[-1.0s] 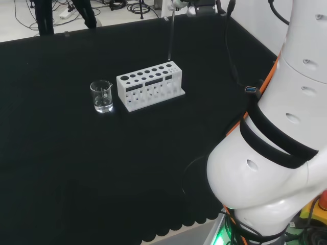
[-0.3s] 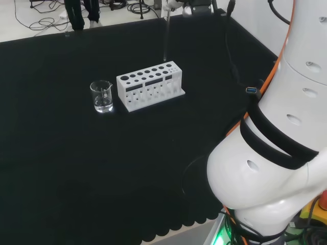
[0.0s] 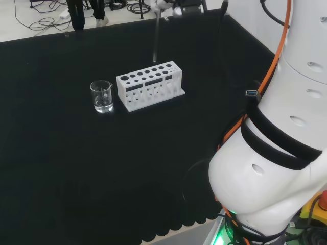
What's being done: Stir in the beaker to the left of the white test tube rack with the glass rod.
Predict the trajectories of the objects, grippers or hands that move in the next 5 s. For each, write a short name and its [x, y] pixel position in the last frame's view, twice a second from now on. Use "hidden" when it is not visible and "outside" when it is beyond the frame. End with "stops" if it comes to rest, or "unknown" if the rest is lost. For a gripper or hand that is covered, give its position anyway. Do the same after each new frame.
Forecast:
glass rod: [157, 34] [130, 38] [109, 42] [99, 49] [95, 55] [99, 61] [103, 67] [107, 72] [99, 77] [94, 75] [103, 73]
robot's hand: [161, 4] [135, 6] [114, 10] [101, 16] [98, 23] [101, 28] [105, 34] [111, 41] [101, 46] [95, 43] [107, 41]

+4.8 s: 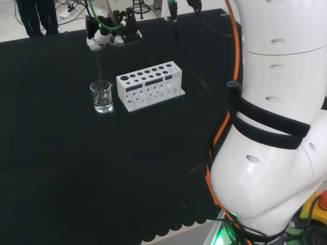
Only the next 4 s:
glass rod: [99, 72] [108, 73] [102, 75] [101, 71] [106, 70] [101, 73] [95, 75] [99, 74] [107, 73]
robot's hand: [101, 40] [114, 43] [104, 44] [97, 40] [112, 38] [106, 42] [86, 46] [101, 42] [106, 44]

